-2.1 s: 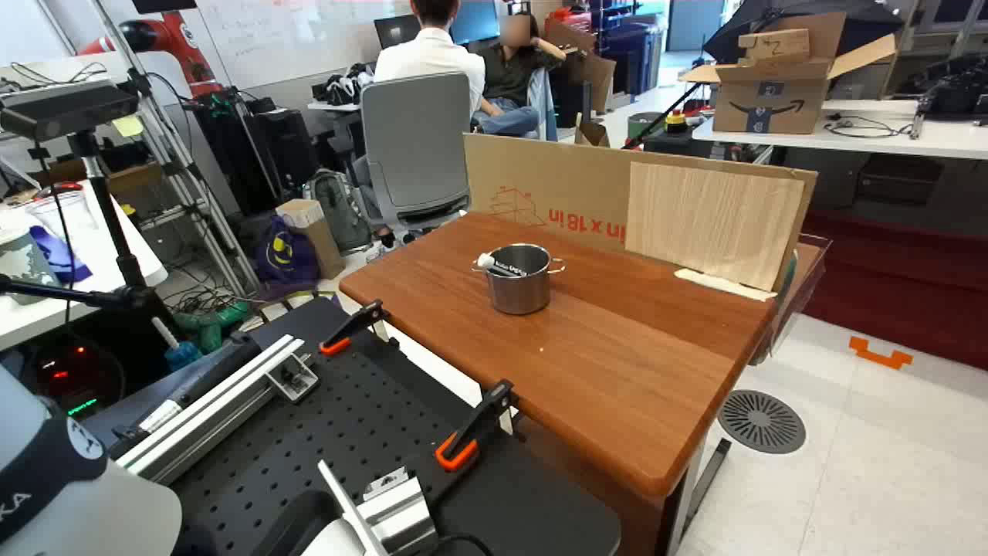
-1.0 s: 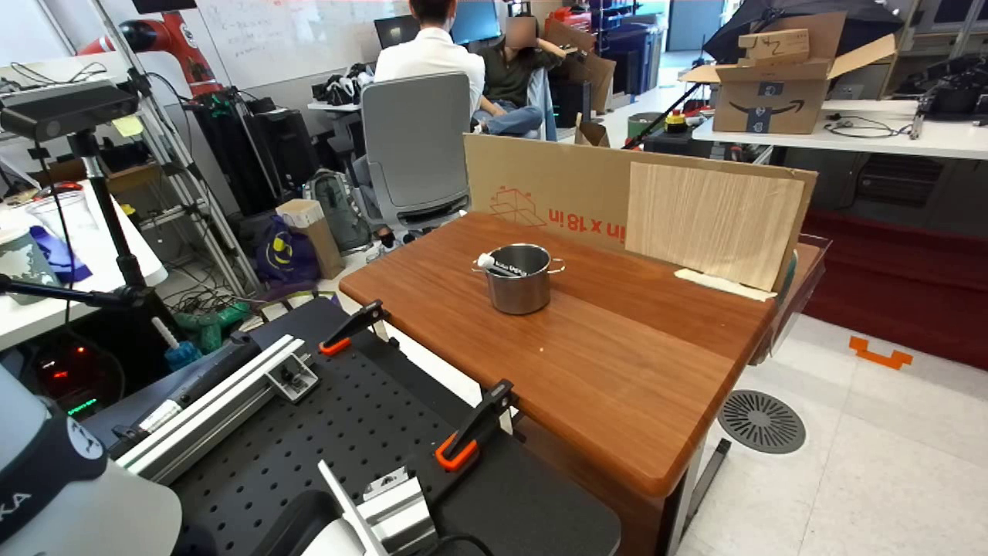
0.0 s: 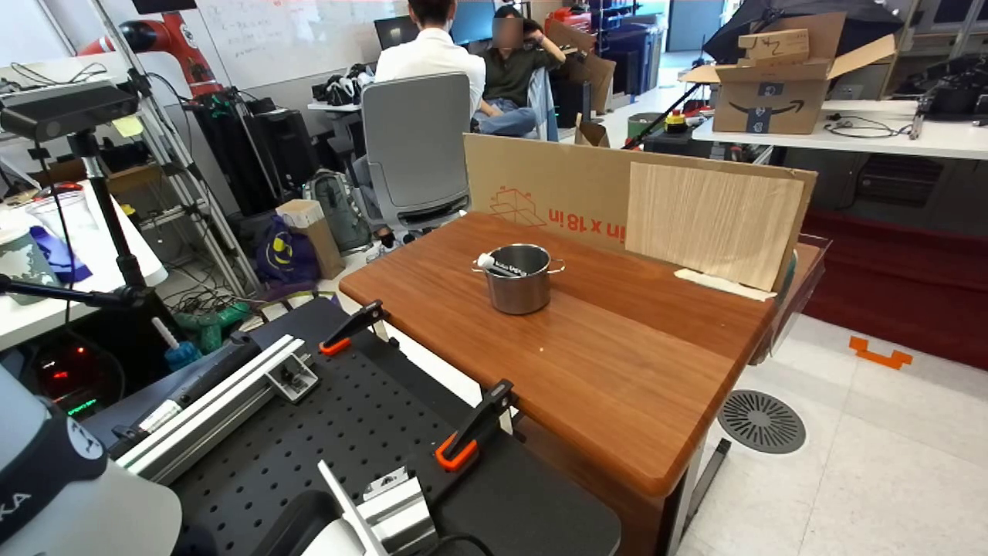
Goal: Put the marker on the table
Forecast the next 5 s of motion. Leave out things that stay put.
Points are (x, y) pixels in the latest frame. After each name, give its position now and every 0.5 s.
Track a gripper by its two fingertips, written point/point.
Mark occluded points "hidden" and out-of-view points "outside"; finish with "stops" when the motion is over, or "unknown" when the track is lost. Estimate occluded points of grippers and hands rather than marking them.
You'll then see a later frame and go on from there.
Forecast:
black and white marker: (505, 269) (505, 269) (505, 269) (505, 269) (505, 269) (505, 269) (505, 269) (506, 269) (506, 270) (509, 259) (512, 247)
gripper: outside (400, 77)/(362, 60) (449, 151)/(412, 132) (490, 202)/(453, 182) (499, 248)/(463, 225) (502, 268)/(468, 244) (504, 279)/(472, 255) (501, 287)/(479, 271) (490, 283)/(483, 278) (495, 273)/(487, 268) (496, 256)/(489, 252)

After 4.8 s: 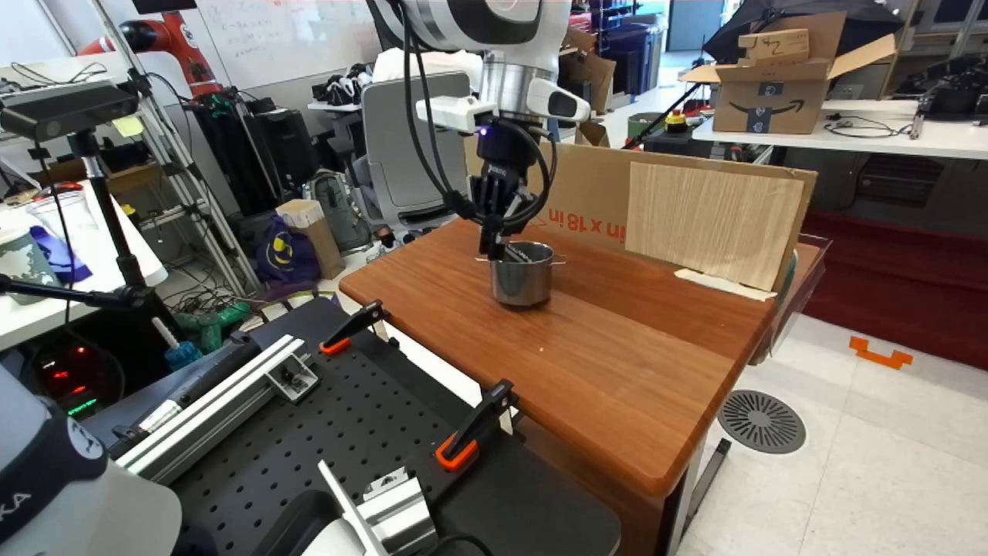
black and white marker: (511, 250) (513, 239) (512, 195) (481, 171) (445, 210) (443, 229) (458, 237) (469, 243) (474, 248) (477, 251) (480, 254)
gripper: (496, 260)/(488, 255) (497, 247)/(490, 243) (490, 189)/(482, 185) (457, 171)/(449, 166) (420, 212)/(412, 207) (423, 234)/(416, 229) (440, 243)/(433, 238) (452, 257)/(445, 253) (459, 274)/(452, 270) (467, 277)/(447, 269) (477, 276)/(442, 261)

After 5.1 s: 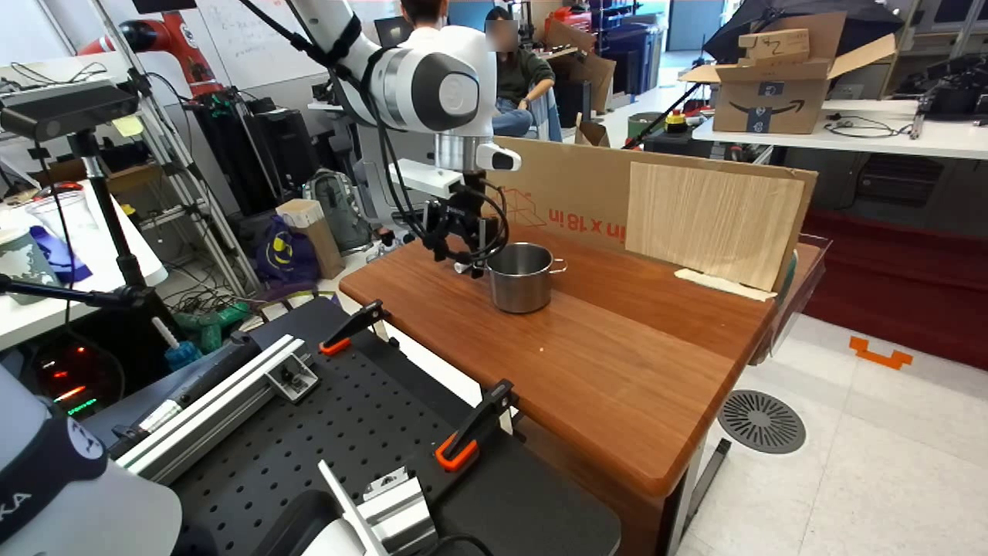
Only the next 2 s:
gripper: (477, 276)/(442, 261) (473, 263)/(438, 249) (461, 210)/(425, 198) (453, 193)/(416, 180) (453, 193)/(416, 180)

